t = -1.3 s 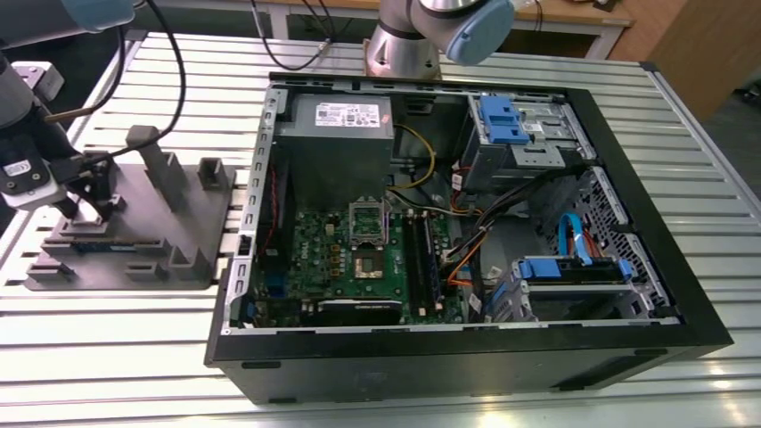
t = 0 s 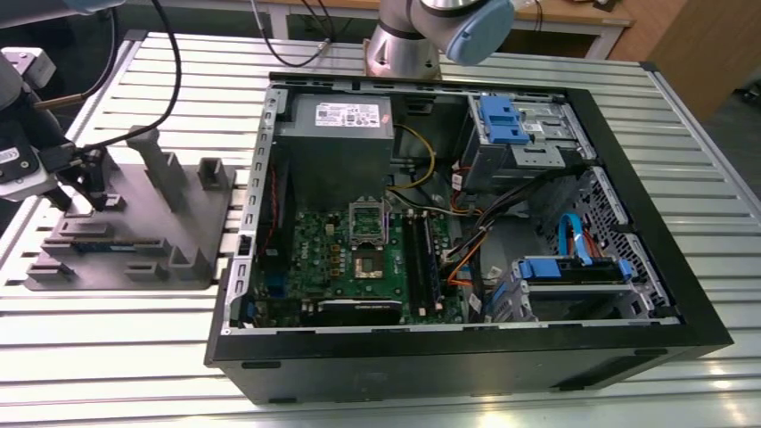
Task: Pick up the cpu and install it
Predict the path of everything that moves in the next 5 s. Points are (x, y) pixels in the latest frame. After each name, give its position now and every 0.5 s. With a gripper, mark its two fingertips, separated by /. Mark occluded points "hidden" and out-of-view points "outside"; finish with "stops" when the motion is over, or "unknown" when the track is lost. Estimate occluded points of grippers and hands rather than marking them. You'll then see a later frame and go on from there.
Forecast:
gripper: (105, 218)/(75, 219) (105, 217)/(75, 219) (104, 217)/(74, 218) (104, 216)/(74, 218) (102, 214)/(72, 216) (99, 211)/(68, 212) stops

